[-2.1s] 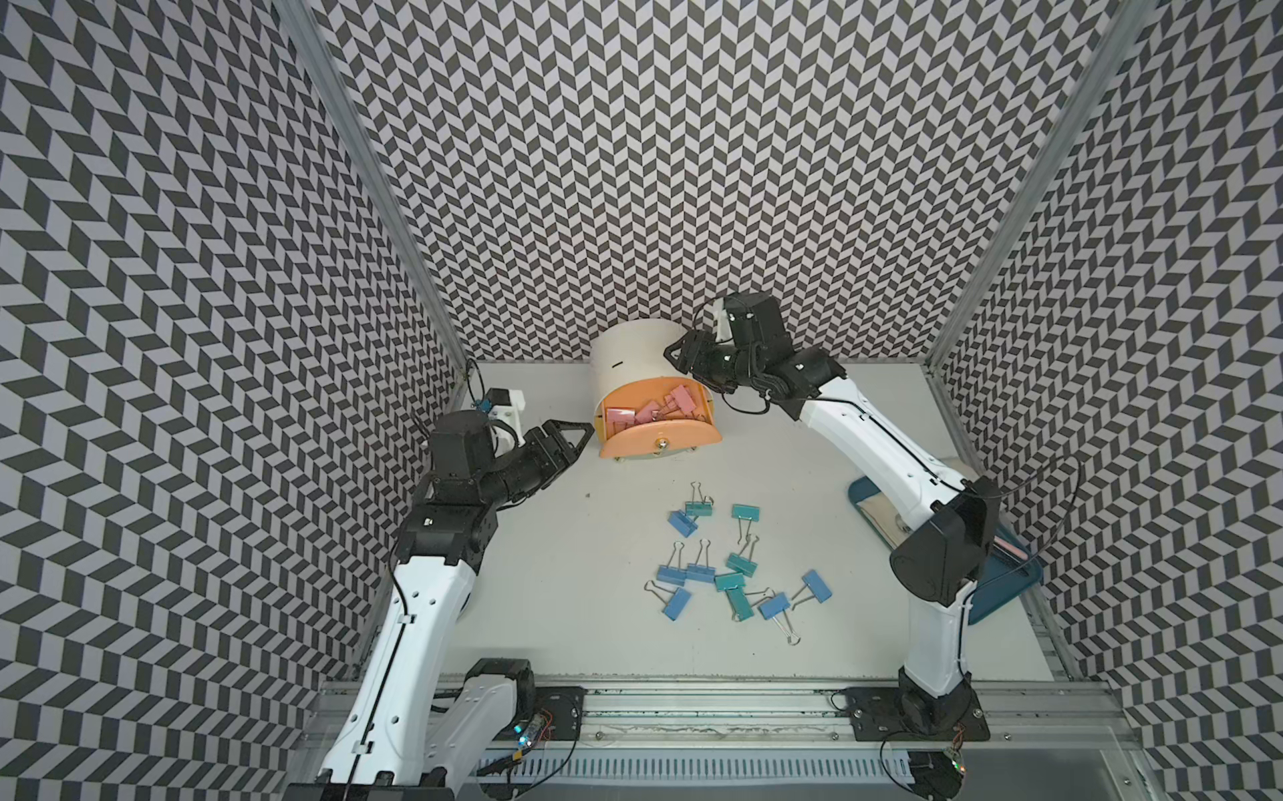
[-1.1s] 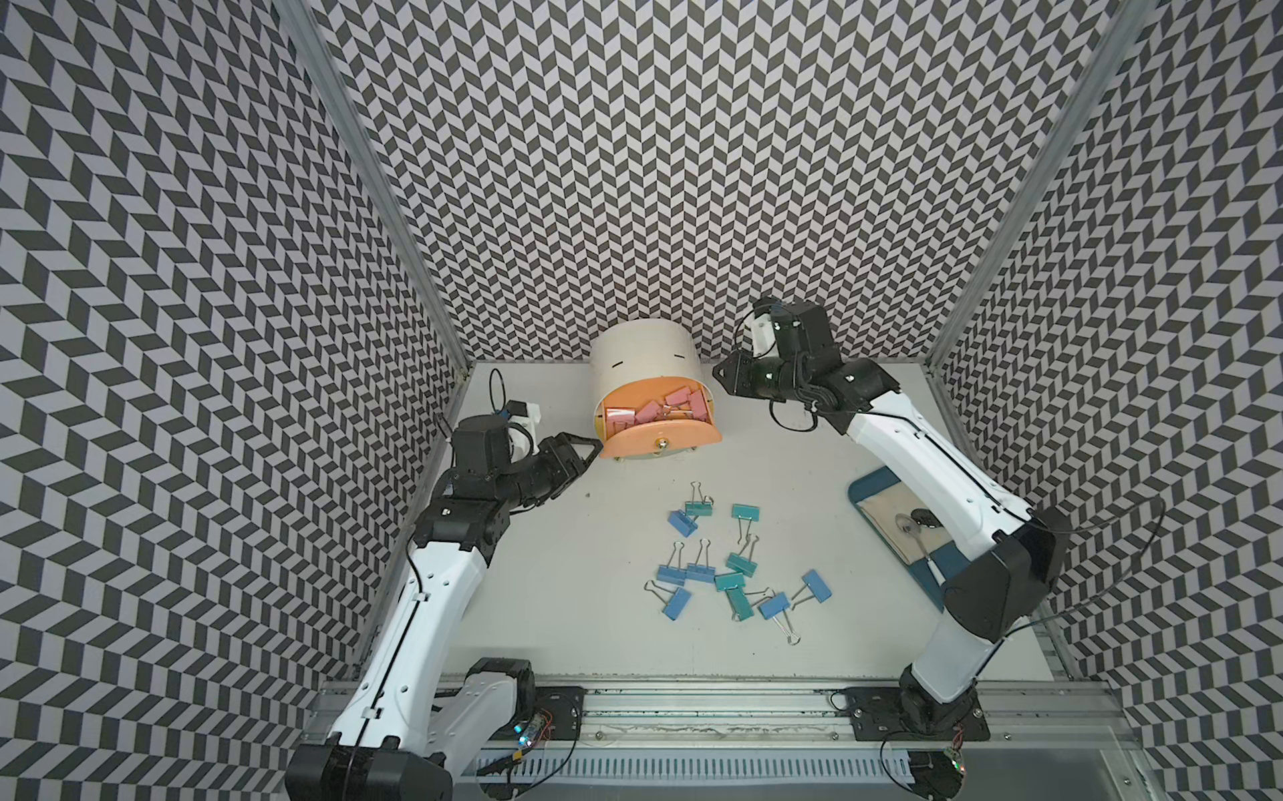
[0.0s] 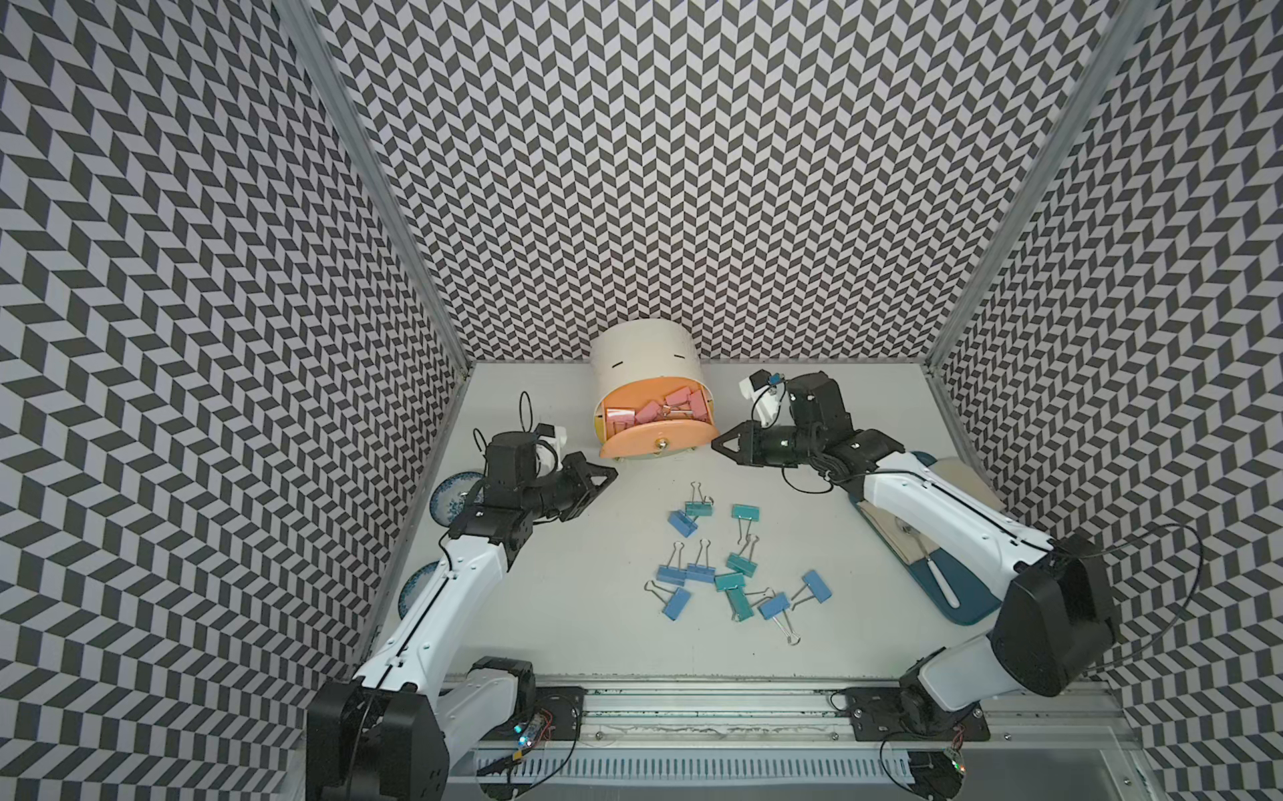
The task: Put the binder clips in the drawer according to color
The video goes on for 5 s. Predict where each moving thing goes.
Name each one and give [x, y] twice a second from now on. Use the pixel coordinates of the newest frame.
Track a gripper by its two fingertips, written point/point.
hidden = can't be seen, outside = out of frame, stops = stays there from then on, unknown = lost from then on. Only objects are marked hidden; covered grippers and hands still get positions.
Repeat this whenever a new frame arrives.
robot's left gripper: [615, 472]/[615, 472] [618, 459]/[618, 458] [620, 450]/[620, 449] [620, 445]/[621, 445] [617, 434]/[617, 434] [616, 422]/[616, 422] [614, 414]/[615, 414] [613, 412]/[614, 412] [610, 412]/[611, 411] [598, 470]/[608, 459] [592, 492]/[605, 479]
robot's right gripper: [713, 444]/[714, 444] [708, 442]/[709, 442] [703, 435]/[704, 435] [701, 428]/[702, 429] [696, 419]/[696, 419] [688, 407]/[689, 407] [686, 399]/[687, 399] [686, 397]/[687, 397] [697, 419]/[698, 420] [697, 445]/[712, 452] [673, 443]/[688, 454]

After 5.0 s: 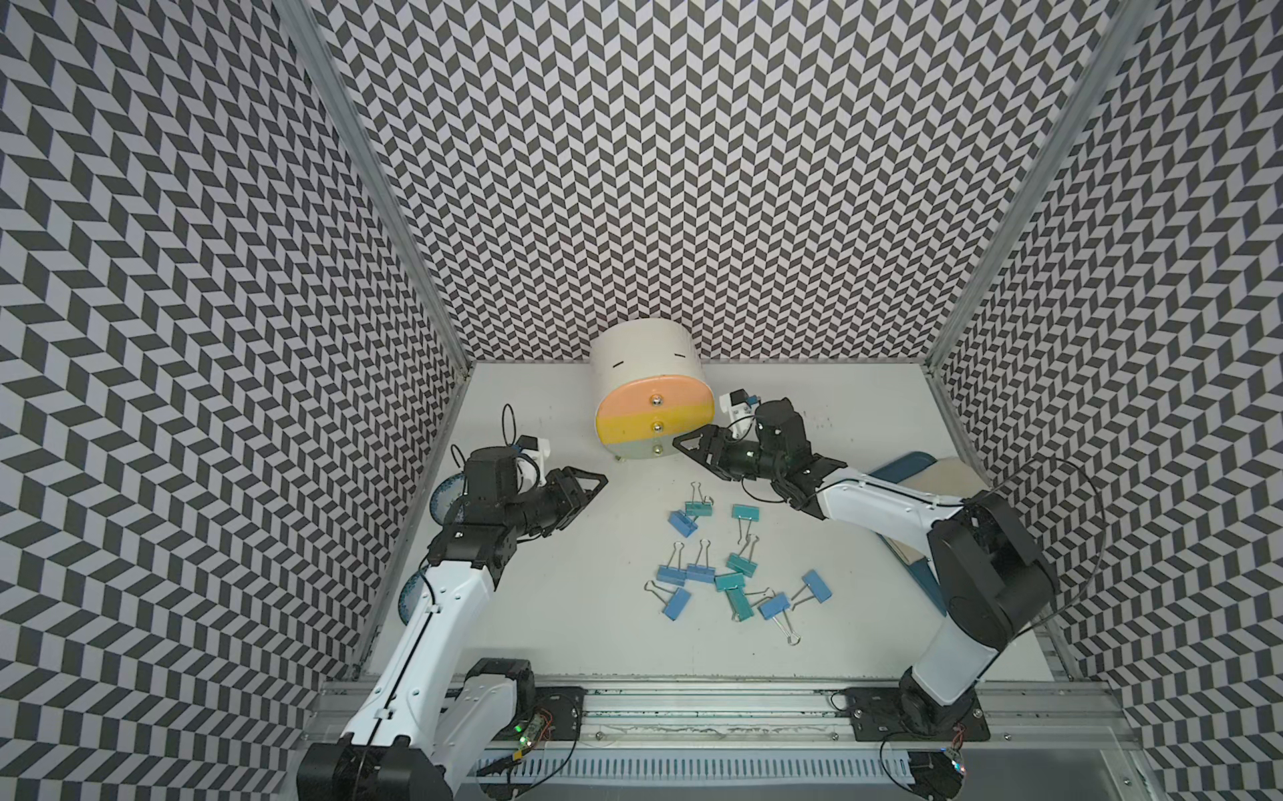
robot's right gripper: [673, 443]/[688, 454] [655, 429]/[666, 441] [656, 421]/[663, 432] [656, 419]/[661, 430] [657, 422]/[662, 435] [656, 421]/[661, 434] [656, 418]/[660, 430] [656, 419]/[658, 427] [658, 427]/[660, 435] [669, 453]/[671, 460] [670, 458]/[672, 466]

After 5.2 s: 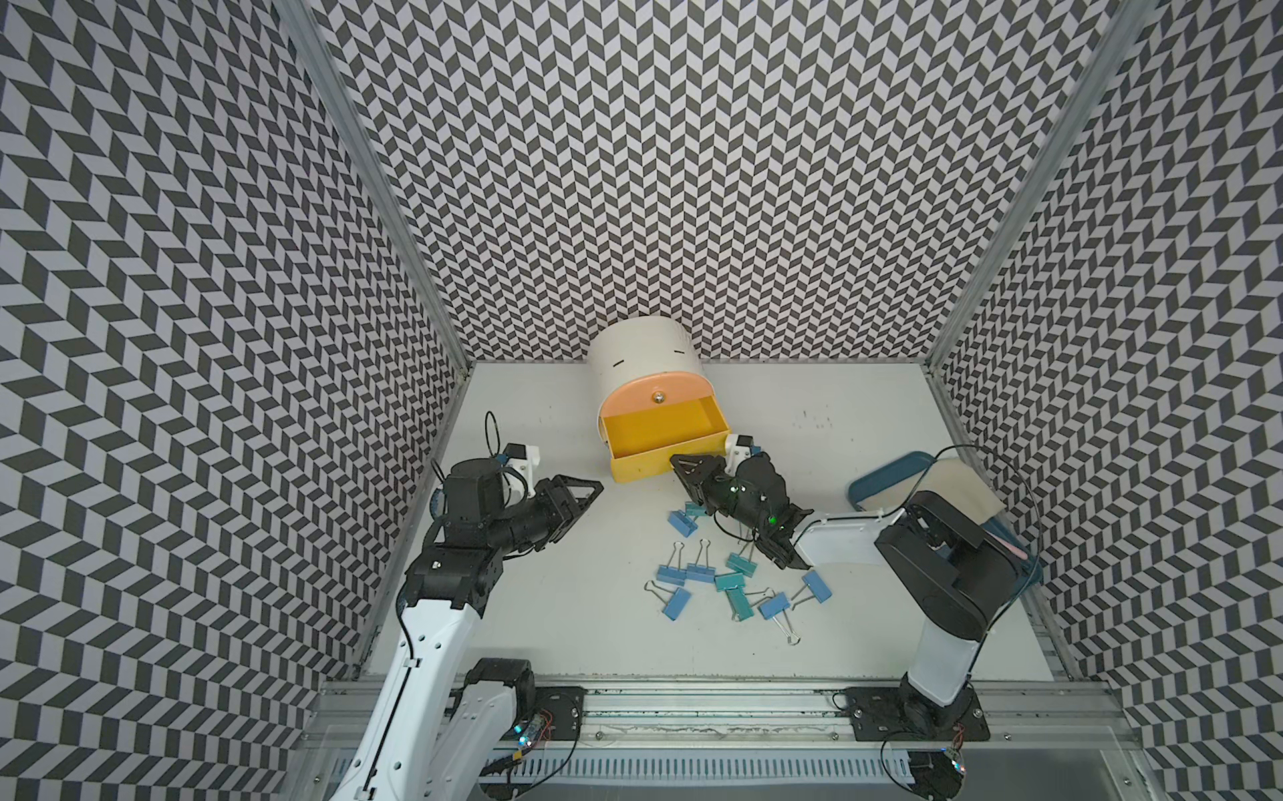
robot's left gripper: [588, 501]/[601, 486] [588, 501]/[600, 486] [587, 501]/[600, 486] [582, 500]/[597, 484] [581, 538]/[598, 521] [581, 551]/[598, 534] [581, 547]/[599, 530] [583, 542]/[601, 525] stops
robot's right gripper: [670, 460]/[673, 467] [671, 463]/[673, 470] [659, 469]/[666, 485] [670, 475]/[682, 488] [704, 504]/[732, 507] [737, 518]/[771, 521] [735, 516]/[769, 519] [748, 551]/[782, 550] [753, 598]/[786, 593] [751, 614]/[785, 606] [755, 616]/[789, 607]

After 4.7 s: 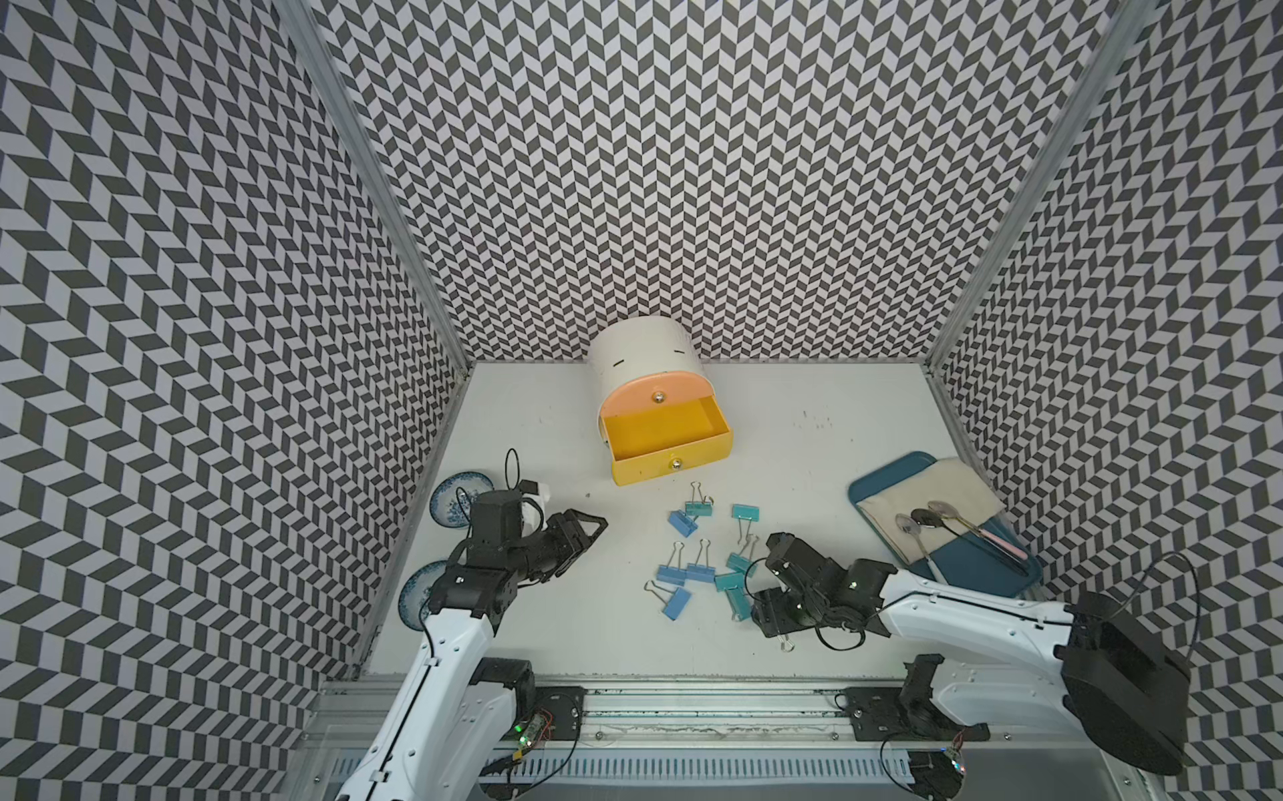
blue binder clip: [776, 619] [776, 619] [773, 609] [772, 539] [741, 450] [704, 410] [691, 422] stops
robot's left gripper: [589, 539]/[606, 523] [589, 538]/[605, 521] [588, 535]/[605, 518] [586, 496]/[603, 480] [593, 463]/[609, 447] [607, 459]/[622, 444] [607, 463]/[622, 448] [607, 467]/[622, 452] [599, 476]/[617, 463] [596, 488]/[615, 475] [596, 491]/[615, 478]
robot's right gripper: [754, 618]/[788, 610] [756, 615]/[787, 607] [757, 608]/[783, 601] [750, 532]/[777, 530] [730, 427]/[755, 429] [685, 390]/[708, 392] [679, 390]/[708, 392] [683, 386]/[714, 388] [725, 424]/[757, 426] [756, 500]/[790, 504] [779, 550]/[816, 558]

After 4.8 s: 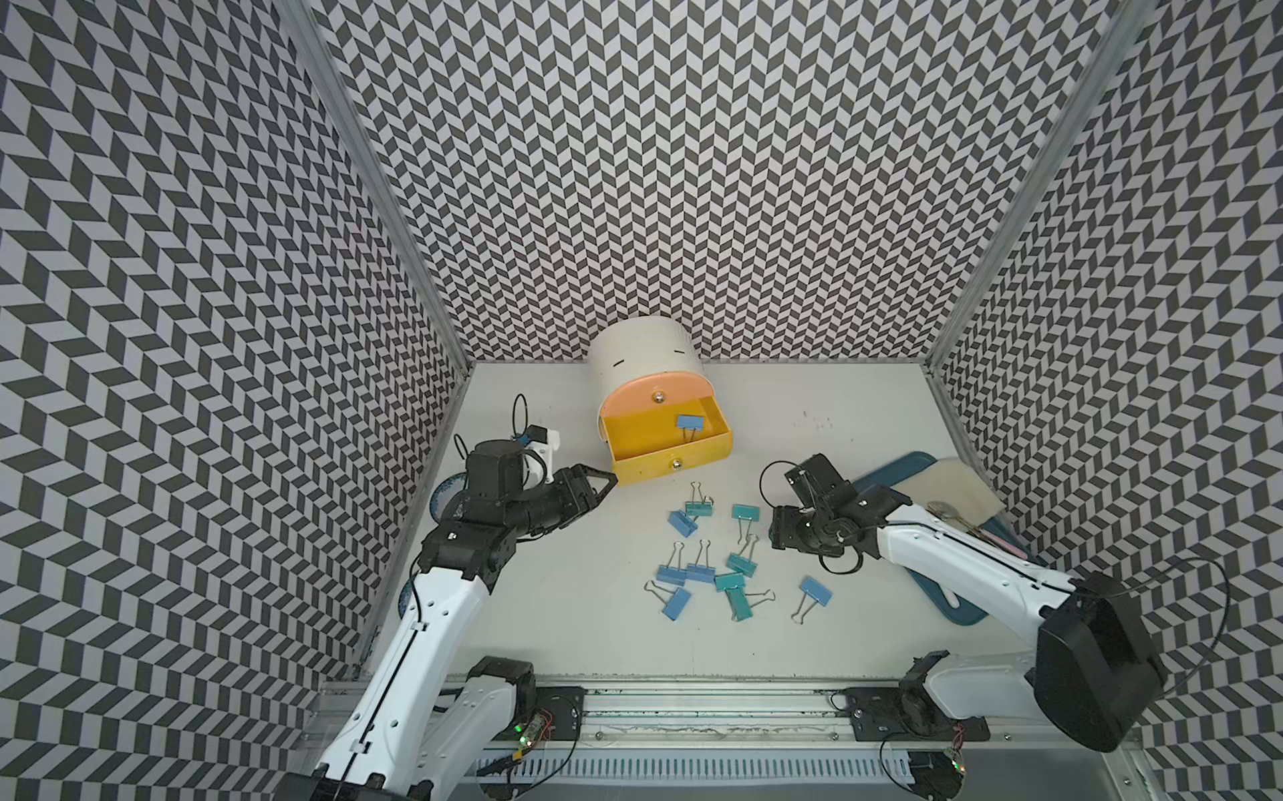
blue binder clip: [812, 595] [812, 595] [812, 595] [805, 595] [793, 595] [787, 593] [791, 575] [797, 530] [789, 482] [763, 441] [733, 413]
robot's left gripper: [596, 491]/[615, 478] [596, 492]/[615, 479] [597, 494]/[616, 481] [598, 494]/[617, 482] [598, 494]/[617, 482] [598, 494]/[617, 482] [598, 494]/[617, 481] [597, 485]/[616, 472] [607, 465]/[624, 451] [631, 448]/[647, 435] [650, 448]/[666, 435]
robot's right gripper: [771, 533]/[807, 539] [789, 566]/[827, 577] [795, 581]/[836, 597] [793, 587]/[833, 600] [774, 576]/[812, 582] [772, 583]/[803, 583] [774, 568]/[802, 568] [788, 510]/[816, 513] [783, 458]/[810, 463] [759, 414]/[782, 420] [722, 394]/[741, 402]

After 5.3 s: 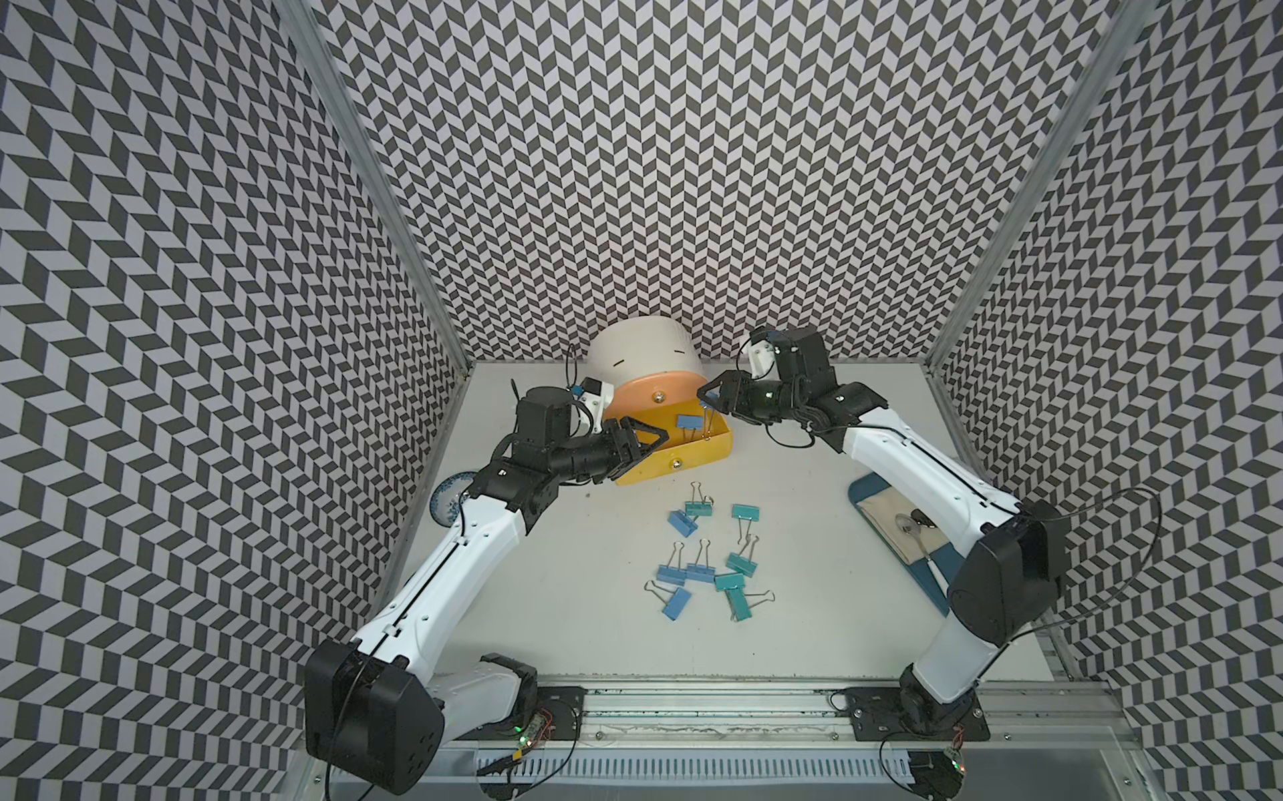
blue binder clip: [712, 407] [702, 403] [697, 413] [693, 423] stops
robot's left gripper: [651, 447]/[667, 435] [622, 443]/[637, 430] [611, 456]/[626, 443] [604, 468]/[622, 455] [594, 511]/[615, 500] [603, 561]/[624, 550] [602, 581]/[622, 569] [600, 590]/[620, 577] stops
robot's right gripper: [700, 392]/[718, 400] [691, 388]/[709, 395] [692, 383]/[715, 388] [692, 385]/[719, 389] [693, 411]/[721, 410] [681, 524]/[708, 512] [670, 599]/[697, 576] [669, 622]/[697, 593] stops

